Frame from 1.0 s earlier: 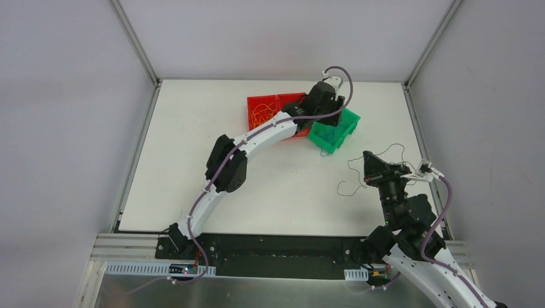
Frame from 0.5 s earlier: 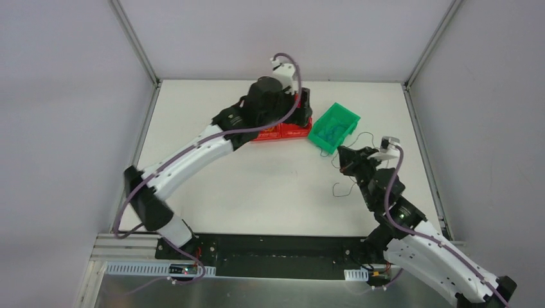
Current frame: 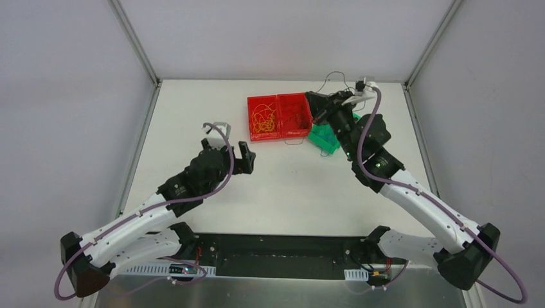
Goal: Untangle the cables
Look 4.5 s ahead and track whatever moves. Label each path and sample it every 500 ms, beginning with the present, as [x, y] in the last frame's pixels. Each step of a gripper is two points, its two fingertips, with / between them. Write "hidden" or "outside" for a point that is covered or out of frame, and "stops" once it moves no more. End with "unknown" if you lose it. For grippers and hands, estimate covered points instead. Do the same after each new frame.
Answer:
thin dark cable: [326, 102] [309, 88] [300, 101] [296, 116] stops
robot's left gripper: [232, 149]/[255, 152] [218, 157]/[242, 158] [220, 158]/[243, 159] [221, 159]/[244, 159] [220, 158]/[243, 159] [221, 159]/[244, 160] [221, 159]/[244, 160] [221, 159]/[244, 161] [221, 159]/[245, 160] [204, 156]/[227, 150]
robot's right gripper: [307, 92]/[307, 92] [289, 69]/[289, 69] [296, 85]/[296, 85] [296, 107]/[296, 107] [282, 110]/[282, 110] [291, 117]/[291, 117] [294, 122]/[294, 122] [287, 113]/[297, 113] [294, 121]/[319, 123] [338, 150]/[360, 154]

